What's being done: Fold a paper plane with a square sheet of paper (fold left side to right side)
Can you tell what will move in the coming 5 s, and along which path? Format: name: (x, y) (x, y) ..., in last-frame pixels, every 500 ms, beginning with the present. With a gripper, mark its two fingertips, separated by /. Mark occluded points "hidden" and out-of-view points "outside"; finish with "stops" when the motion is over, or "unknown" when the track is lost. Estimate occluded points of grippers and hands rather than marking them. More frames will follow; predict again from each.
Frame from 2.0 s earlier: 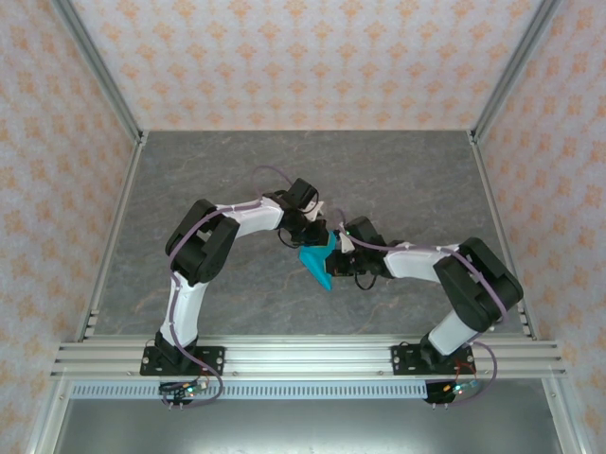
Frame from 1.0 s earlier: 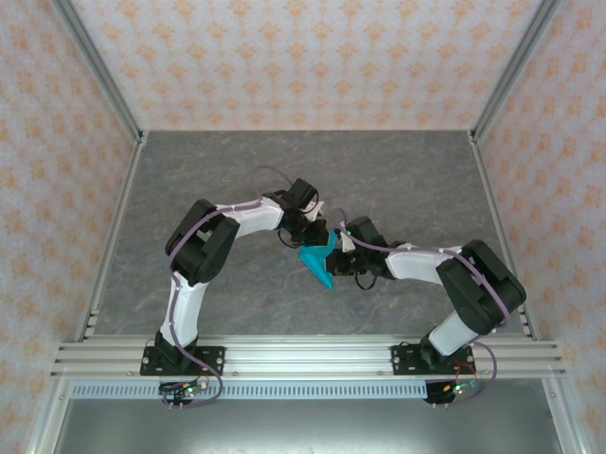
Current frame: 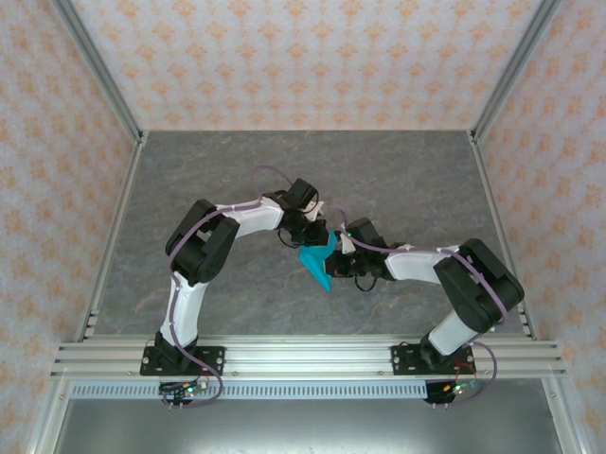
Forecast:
robot's left gripper: (325, 246)/(326, 246) (325, 246)/(326, 246) (325, 246)/(326, 246) (325, 246)/(326, 246) (325, 246)/(326, 246) (325, 246)/(327, 246) (326, 246)/(327, 246) (325, 246)/(327, 246) (324, 232)/(329, 232) (297, 232)/(299, 232) (311, 255)/(312, 254)

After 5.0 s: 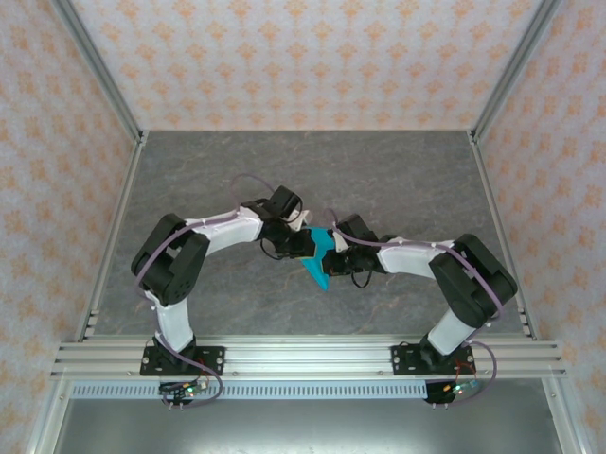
robot's left gripper: (312, 256)/(313, 256) (316, 260)/(317, 260) (317, 263)/(318, 263) (315, 266)/(316, 266) (315, 266)/(316, 266) (315, 266)/(316, 266) (315, 266)/(316, 266) (312, 266)/(313, 266) (311, 260)/(312, 260) (320, 270)/(321, 270) (315, 274)/(315, 274)
robot's right gripper: (325, 268)/(326, 268) (325, 268)/(326, 268) (325, 268)/(326, 268) (324, 268)/(326, 268) (329, 256)/(338, 255) (314, 280)/(320, 282) (314, 284)/(319, 286) (315, 285)/(320, 286) (322, 285)/(322, 285) stops

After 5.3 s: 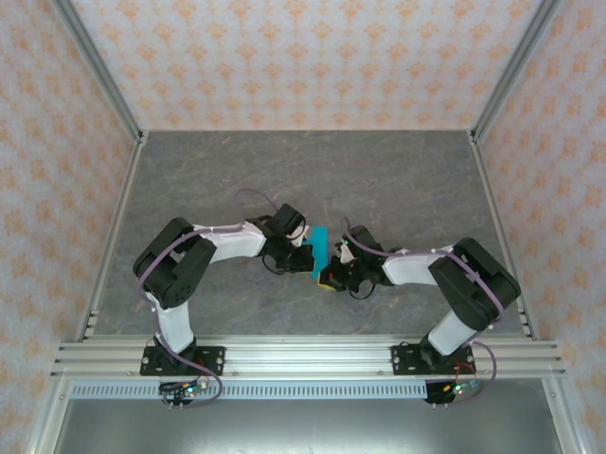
robot's left gripper: (311, 270)/(311, 270) (288, 251)/(289, 251) (277, 240)/(281, 239) (308, 261)/(311, 260) (312, 258)/(315, 258) (310, 260)/(312, 259) (308, 259)/(312, 258) (283, 246)/(296, 242) (292, 254)/(305, 249) (300, 254)/(313, 249) (303, 249)/(316, 244)
robot's right gripper: (321, 284)/(321, 284) (321, 284)/(321, 284) (328, 280)/(328, 280) (329, 279)/(329, 279) (326, 281)/(326, 281) (332, 284)/(332, 284) (341, 283)/(344, 284) (327, 254)/(342, 255) (325, 261)/(333, 262) (328, 258)/(339, 258) (318, 266)/(332, 262)

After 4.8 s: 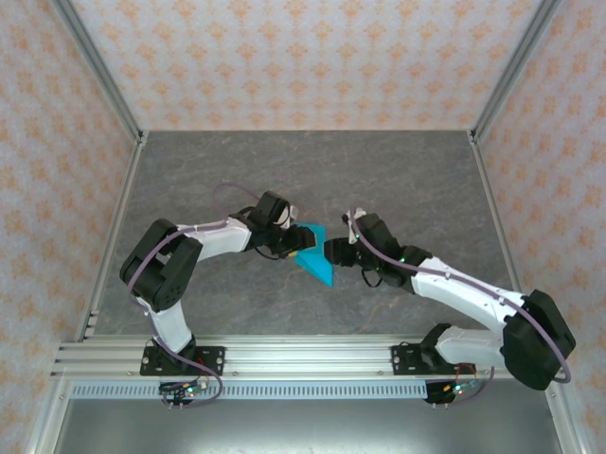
robot's left gripper: (302, 251)/(315, 246) (305, 246)/(317, 240) (305, 244)/(318, 238) (304, 246)/(317, 239) (293, 237)/(308, 230) (275, 238)/(289, 230) (292, 257)/(304, 252) (303, 256)/(316, 250) stops
robot's right gripper: (328, 246)/(343, 244) (316, 277)/(328, 271) (317, 273)/(327, 268) (319, 272)/(325, 269) (320, 272)/(323, 271) (320, 271)/(322, 270) (320, 271)/(322, 271) (320, 273)/(322, 273) (319, 272)/(321, 272) (319, 272)/(322, 271) (331, 251)/(340, 252)

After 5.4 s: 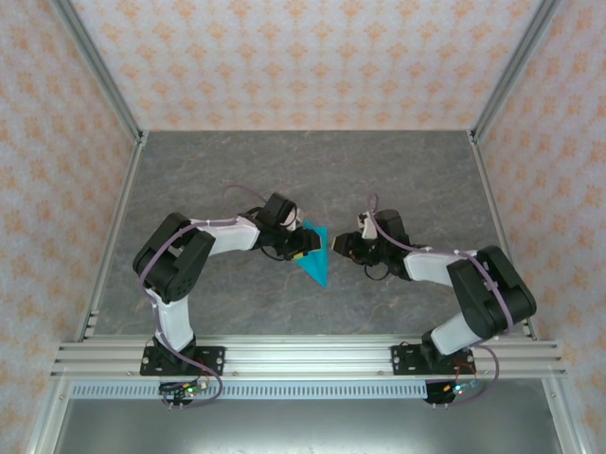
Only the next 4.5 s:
robot's right gripper: (332, 246)/(338, 249) (325, 240)/(330, 244) (324, 244)/(325, 245) stops

